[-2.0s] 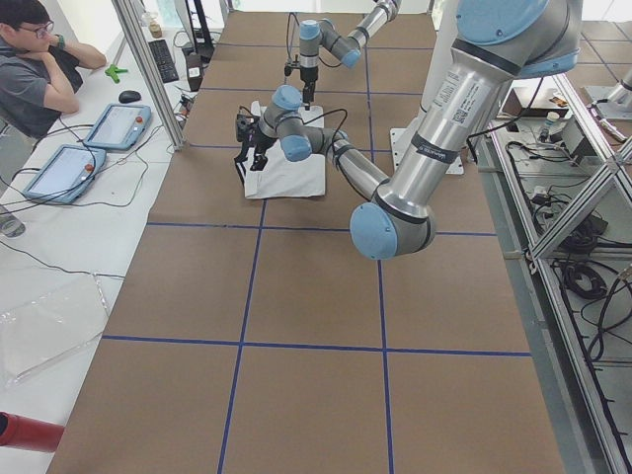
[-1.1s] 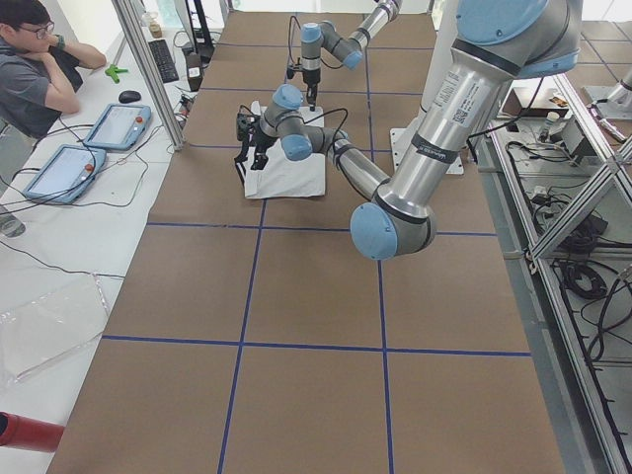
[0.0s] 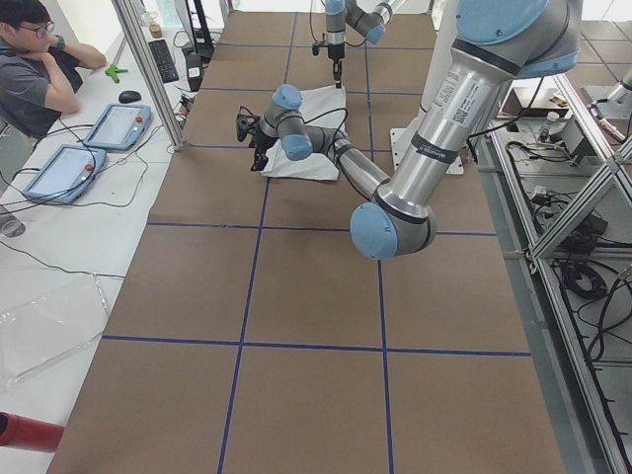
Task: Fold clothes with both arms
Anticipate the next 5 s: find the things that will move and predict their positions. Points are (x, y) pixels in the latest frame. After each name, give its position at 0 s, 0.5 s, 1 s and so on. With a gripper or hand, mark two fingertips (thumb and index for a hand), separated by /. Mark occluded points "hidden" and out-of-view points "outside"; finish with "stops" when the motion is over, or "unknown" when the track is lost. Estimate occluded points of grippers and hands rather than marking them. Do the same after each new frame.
light gray shirt: (305, 133) (328, 126) (339, 123) (342, 123) (342, 123) (342, 123) (342, 123) (337, 127) (328, 132) (319, 138) (310, 142)
robot's left gripper: (253, 170)/(251, 149) (253, 170)/(251, 149) (253, 169)/(251, 148) (274, 162)/(273, 141) (331, 162)/(324, 143) (353, 169)/(345, 151) (349, 168)/(343, 155) (345, 163)/(344, 162) (326, 163)/(326, 163) (289, 171)/(289, 171) (257, 168)/(257, 168)
robot's right gripper: (338, 90)/(338, 90) (372, 89)/(372, 89) (395, 90)/(395, 89) (379, 84)/(376, 79) (346, 69)/(346, 65) (335, 65)/(336, 61) stops

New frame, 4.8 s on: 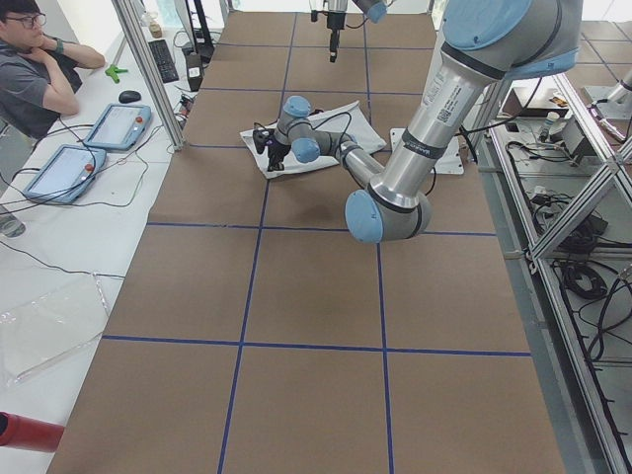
light gray shirt: (314, 141) (305, 144) (295, 146) (290, 147) stops
robot's left gripper: (270, 171)/(270, 171) (245, 164)/(245, 164) (231, 160)/(231, 158) (228, 165)/(229, 148) (246, 167)/(247, 146) (267, 160)/(269, 138) (276, 155)/(278, 133) stops
robot's right gripper: (333, 64)/(334, 60) (332, 65)/(334, 61) (332, 65)/(334, 61) (329, 68)/(331, 64) (322, 86)/(324, 79) (320, 112)/(321, 100) (326, 131)/(325, 117) (335, 131)/(332, 115) (338, 132)/(335, 116) (338, 130)/(335, 114) (338, 120)/(334, 104)

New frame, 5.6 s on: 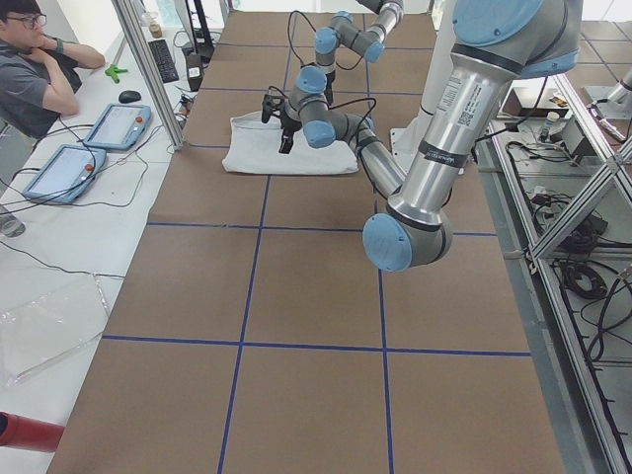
robot's left gripper: (281, 152)/(283, 130) (281, 153)/(284, 130) (281, 154)/(284, 132) (281, 153)/(284, 131) (281, 152)/(283, 130) (281, 151)/(283, 129) (282, 148)/(284, 125) (283, 139)/(286, 116) stops
robot's right gripper: (328, 106)/(325, 91) (310, 120)/(307, 104) (306, 128)/(303, 112) (305, 127)/(302, 111) (300, 116)/(297, 101) (295, 106)/(292, 91) (281, 115)/(277, 101) (275, 123)/(271, 109) (278, 128)/(273, 114) (279, 128)/(273, 113) (274, 121)/(269, 107)

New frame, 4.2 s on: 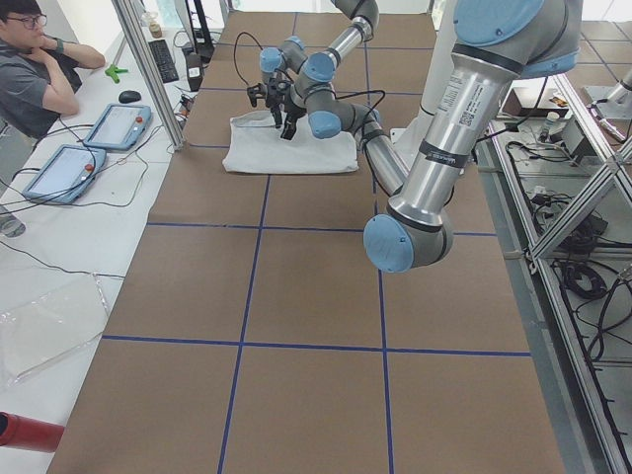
robot's left gripper: (283, 137)/(286, 114) (283, 137)/(286, 114) (283, 135)/(286, 112) (283, 134)/(286, 110) (291, 130)/(293, 106) (330, 133)/(326, 110) (348, 151)/(342, 131) (350, 164)/(343, 145) (354, 170)/(347, 152) (355, 172)/(348, 155) (353, 171)/(349, 159)
robot's right gripper: (279, 129)/(274, 114) (277, 126)/(272, 111) (272, 118)/(267, 103) (268, 110)/(263, 95) (267, 100)/(263, 87) (291, 90)/(287, 80) (308, 87)/(304, 78) (312, 90)/(309, 81) stops

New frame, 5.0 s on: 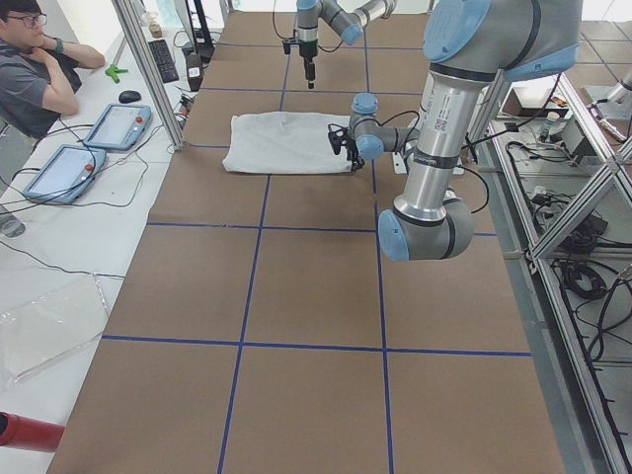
hand on the left: (26, 51)/(18, 54) (40, 50)/(37, 54) (54, 49)/(57, 54) (68, 48)/(76, 53) (92, 57)/(101, 63) (97, 61)/(105, 68) (98, 64)/(105, 71) (99, 66)/(105, 75) (99, 67)/(105, 76) (99, 67)/(105, 76) (73, 61)/(75, 67)
hand on the right: (36, 44)/(38, 37) (54, 61)/(57, 57) (72, 77)/(77, 77) (90, 93)/(96, 97) (90, 99)/(99, 104) stops
robot's left gripper: (353, 171)/(349, 160) (353, 170)/(349, 161) (352, 165)/(351, 163) (352, 156)/(352, 156) stops
robot's right gripper: (312, 90)/(309, 81) (312, 90)/(309, 81) (312, 90)/(309, 81) (316, 95)/(316, 86) (330, 111)/(335, 101) (343, 123)/(352, 113) (347, 128)/(358, 118) (346, 129)/(357, 119) (346, 131)/(357, 120) stops

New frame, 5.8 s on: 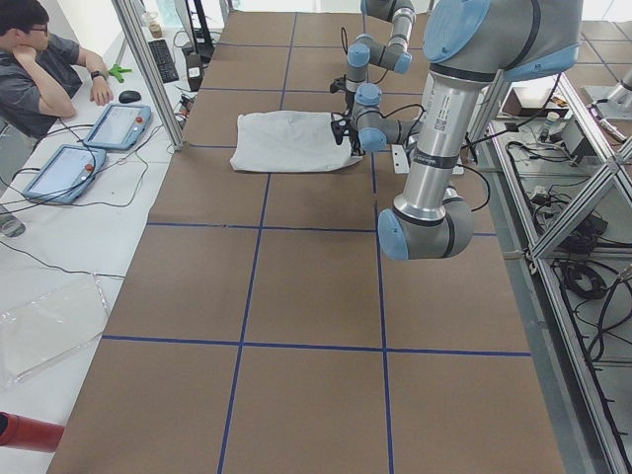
light gray shirt: (296, 141) (311, 144) (325, 147) (324, 150) (317, 152) (312, 153) (307, 155) stops
robot's left gripper: (353, 155)/(353, 154) (364, 150)/(364, 149) (394, 139)/(393, 139) (392, 137)/(392, 136) (353, 147)/(353, 147) (329, 148)/(329, 148) (306, 156)/(301, 149) (274, 174)/(264, 156) (262, 176)/(257, 156) (224, 200)/(231, 178) (204, 256)/(226, 234)
robot's right gripper: (352, 129)/(353, 128) (354, 124)/(356, 123) (373, 114)/(374, 113) (373, 111)/(374, 110) (339, 114)/(340, 113) (315, 120)/(316, 120) (292, 123)/(297, 122) (271, 117)/(286, 113) (263, 102)/(275, 96) (256, 67)/(263, 58) (271, 42)/(272, 32)

